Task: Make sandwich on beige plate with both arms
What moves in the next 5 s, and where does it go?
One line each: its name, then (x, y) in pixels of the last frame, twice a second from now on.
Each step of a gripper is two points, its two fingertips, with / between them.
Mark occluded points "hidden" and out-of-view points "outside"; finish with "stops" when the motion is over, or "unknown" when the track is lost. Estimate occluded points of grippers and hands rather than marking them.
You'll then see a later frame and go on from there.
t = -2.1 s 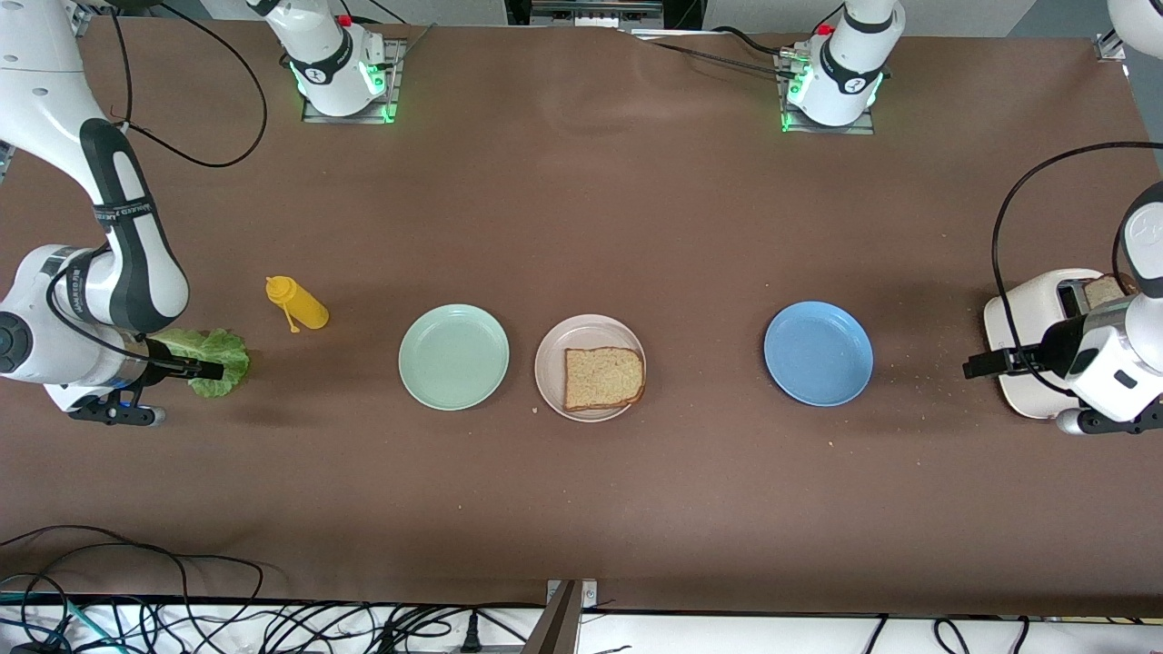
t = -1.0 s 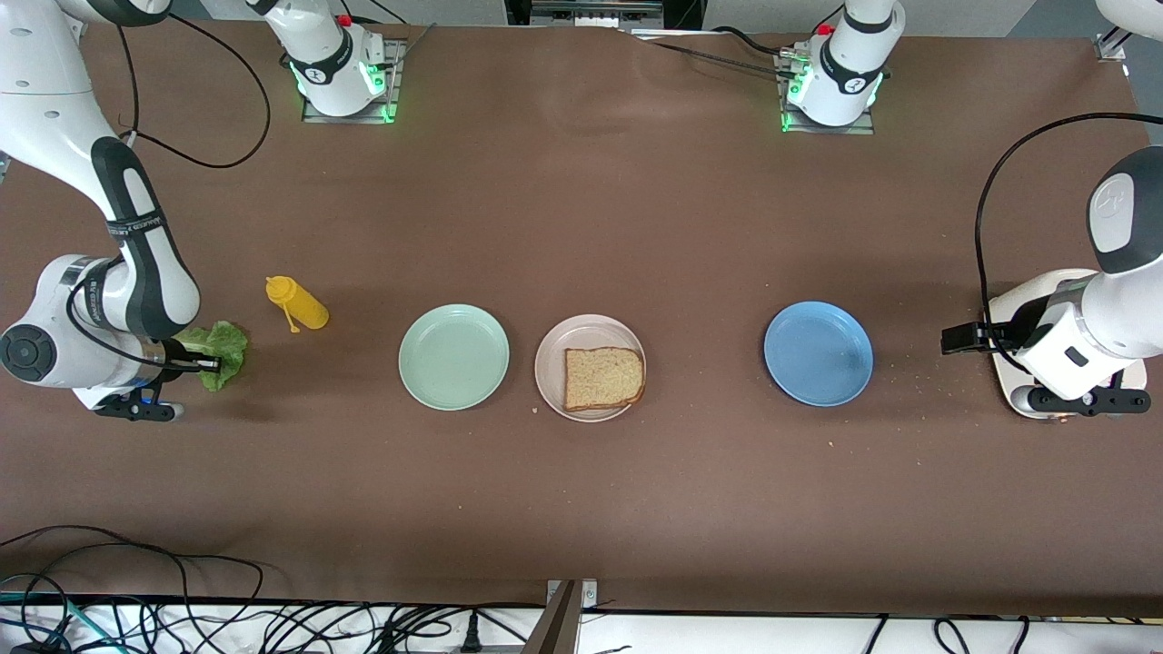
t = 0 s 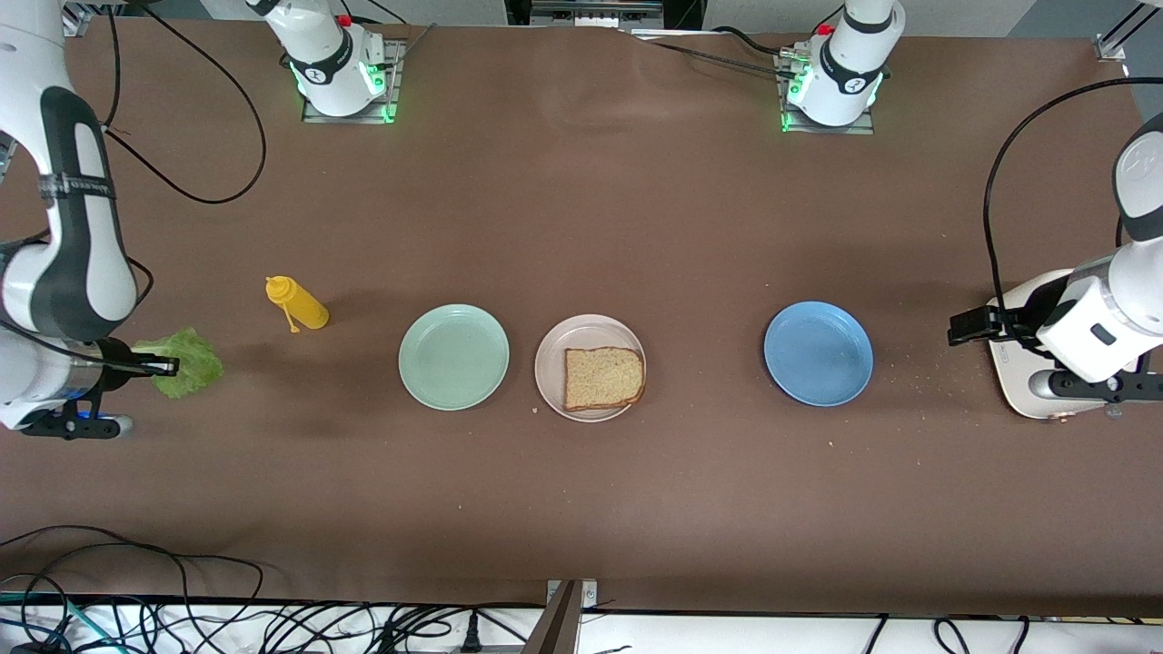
green lettuce leaf: (182, 363) (231, 383) (375, 390) (518, 378) (597, 378) stops
robot's left gripper: (953, 337)/(1019, 340) (978, 330)/(1048, 333) (983, 324)/(1054, 336) (983, 324)/(1054, 336) (983, 324)/(1055, 336) (982, 323)/(1053, 335) (981, 322)/(1052, 335) (980, 322)/(1052, 335) (980, 322)/(1052, 335) (984, 322)/(1055, 334) (1050, 324)/(1122, 326)
robot's right gripper: (170, 365)/(174, 365) (212, 384)/(216, 383) (356, 391)/(360, 389) (523, 377)/(527, 375) (605, 371)/(608, 368) (602, 378)/(605, 376) (597, 369)/(600, 367) (588, 369)/(599, 363) (573, 375)/(613, 352) (527, 381)/(575, 356) (354, 380)/(412, 363)

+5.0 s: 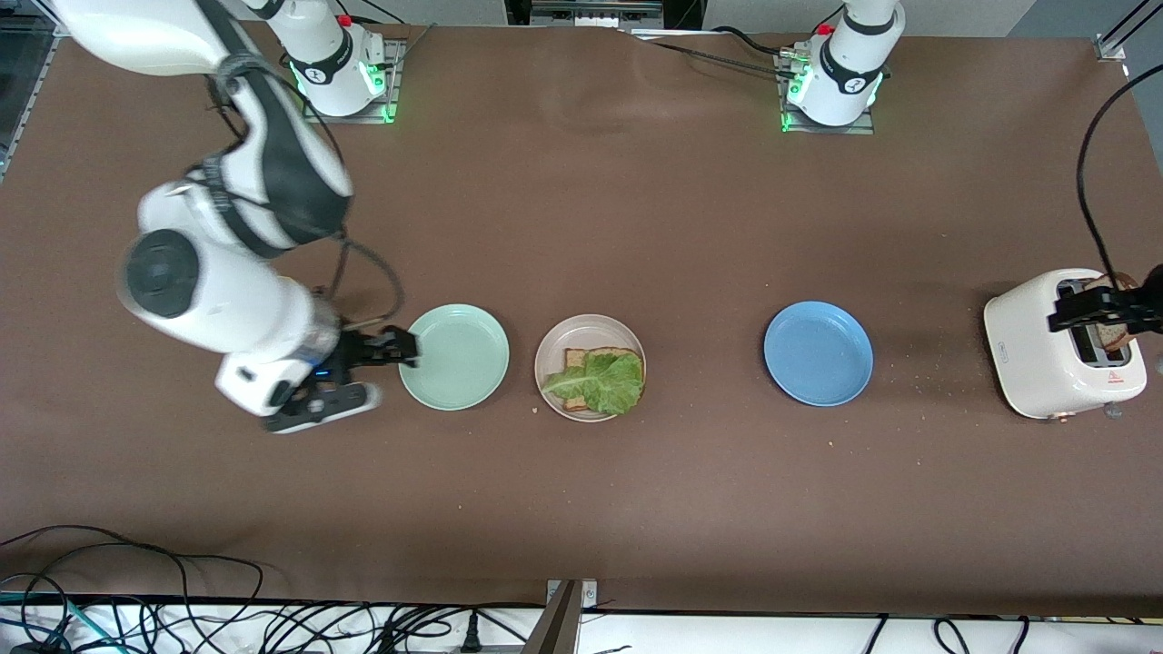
yellow mustard bottle: hidden (298, 303) (298, 303) (298, 303) (298, 303) (298, 303) (298, 303) (299, 302) (300, 302) (301, 322) (303, 351)
robot's left gripper: (1053, 323)/(1126, 326) (1115, 327)/outside (1144, 322)/outside (1128, 324)/outside (1117, 323)/outside (1106, 320)/outside (1103, 318)/(1161, 312) (1101, 317)/(1151, 311) (1104, 316)/(1141, 312) (1113, 314)/(1123, 313) (1115, 313)/(1121, 312)
robot's right gripper: (345, 380)/(404, 363) (214, 368)/(272, 350) (163, 364)/(199, 327) (193, 360)/(204, 312) (227, 352)/(230, 300) (256, 349)/(259, 300) (286, 344)/(289, 298) (299, 329)/(300, 283) (310, 324)/(311, 281) (326, 318)/(326, 299) (318, 359)/(320, 341)

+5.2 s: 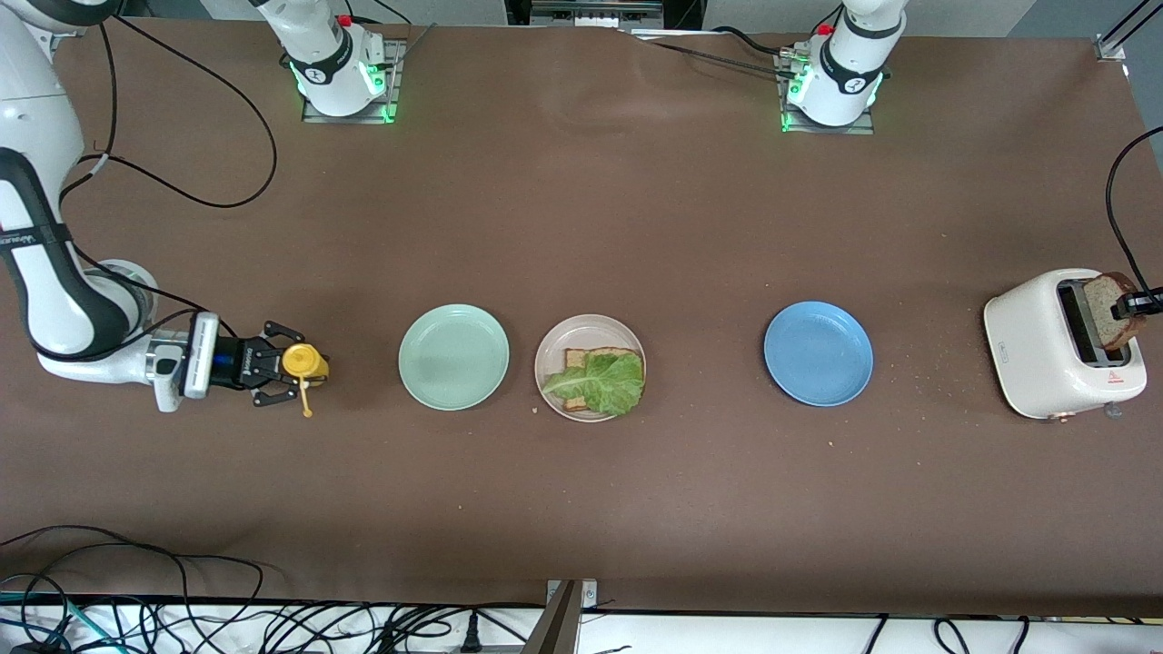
yellow mustard bottle: (303, 363) (372, 387) (458, 389) (531, 378) (530, 369) (523, 371) (482, 373) (376, 361) (297, 338) (241, 314) (256, 307)
bread slice: (1114, 311) (1114, 311) (1114, 311) (1116, 312) (1121, 318) (1108, 325) (1060, 324) (969, 332) (842, 342) (735, 348) (665, 373)
robot's left gripper: (1115, 313)/(1121, 312) (1115, 313)/(1121, 312) (1115, 313)/(1121, 312) (1120, 314)/(1125, 314) (1139, 316)/(1145, 316) (1137, 321)/(1143, 320) (1079, 319)/(1084, 319) (1000, 327)/(1004, 326) (846, 342)/(849, 341) (755, 352)/(756, 352) (679, 376)/(680, 376)
robot's right gripper: (328, 378)/(331, 359) (380, 404)/(383, 384) (452, 401)/(457, 382) (502, 388)/(508, 371) (511, 374)/(514, 358) (499, 378)/(503, 362) (465, 384)/(472, 366) (361, 369)/(366, 348) (284, 353)/(284, 331) (266, 330)/(265, 310) (286, 321)/(286, 304)

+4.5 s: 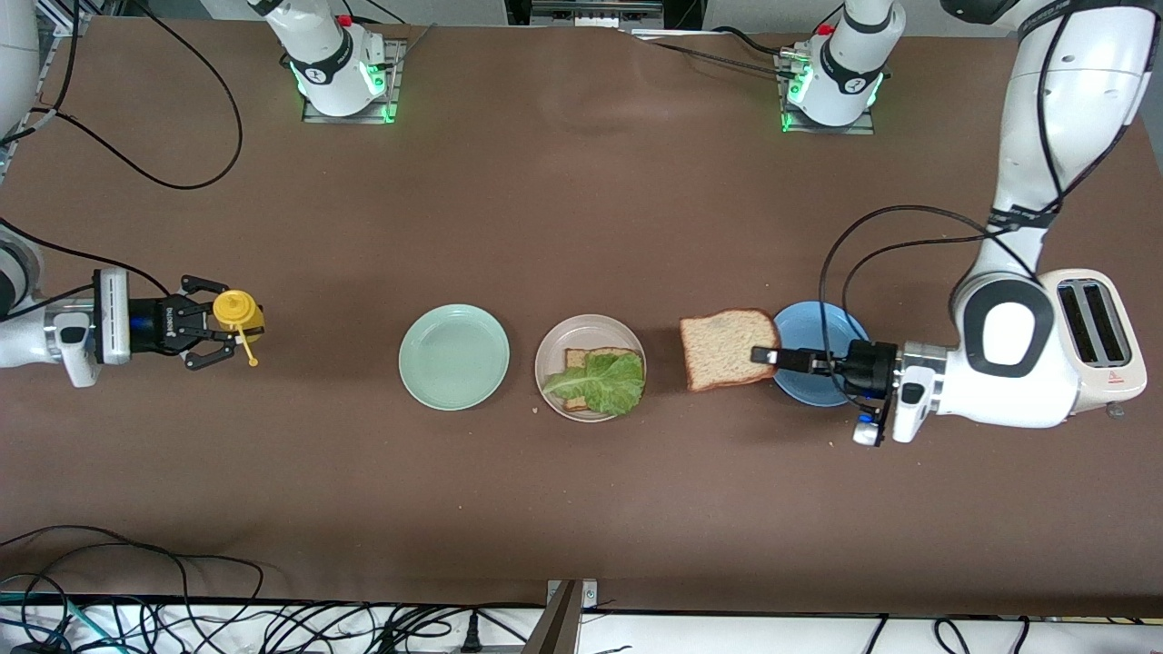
yellow mustard bottle: (238, 312) (258, 308) (280, 311) (287, 313) (293, 316) stops
bread slice: (729, 349) (662, 374) (625, 391) (615, 390) stops
robot's left gripper: (750, 353)/(752, 353) (674, 377)/(675, 378) (645, 390)/(646, 390) (616, 385)/(617, 385) (621, 385)/(622, 386) (628, 384)/(634, 390) (651, 391)/(662, 400) (672, 397)/(690, 401) (734, 399)/(765, 398) (827, 403)/(868, 398) (894, 382)/(946, 379)
robot's right gripper: (266, 328)/(265, 309) (288, 321)/(287, 304) (309, 323)/(309, 307) (320, 327)/(321, 311) (321, 331)/(322, 312) (314, 345)/(317, 303) (287, 346)/(290, 301) (219, 351)/(213, 300) (174, 344)/(163, 288) (143, 329)/(138, 273) (105, 275)/(139, 232)

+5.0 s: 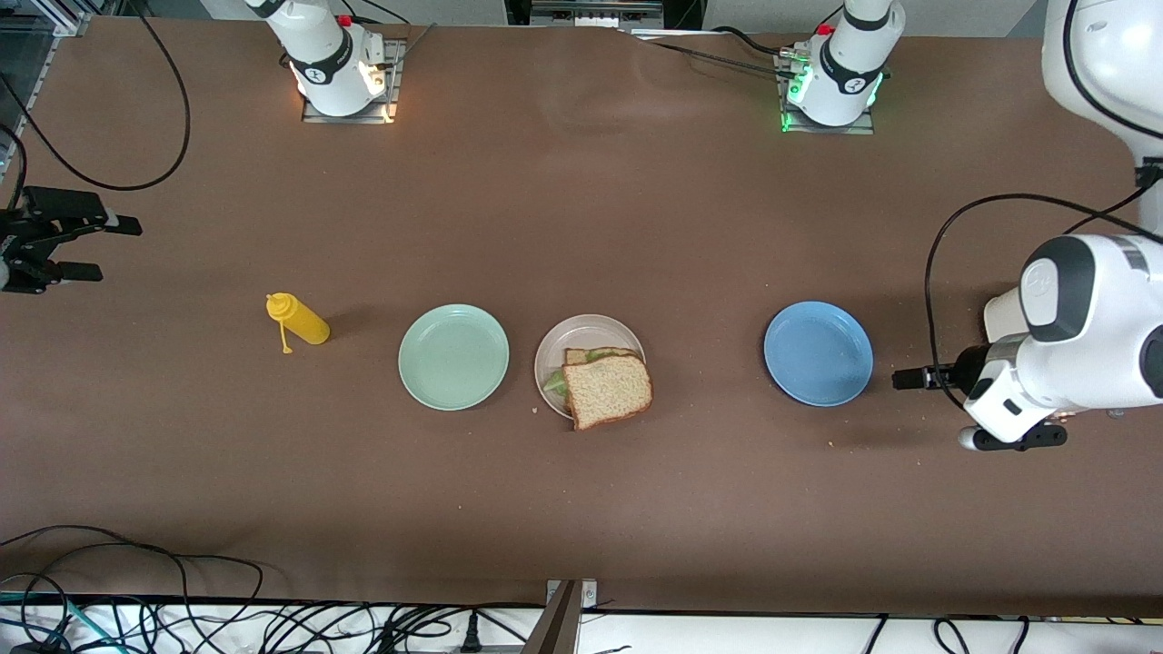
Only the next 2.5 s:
robot's left gripper: (895, 381)/(948, 378) (918, 335)/(976, 333) (924, 295)/(986, 293) (932, 260)/(998, 259) (943, 265)/(1010, 262) (942, 263)/(1011, 263)
robot's right gripper: (105, 273)/(141, 231) (81, 260)/(151, 248) (93, 267)/(163, 259) (121, 265)/(189, 263) stops

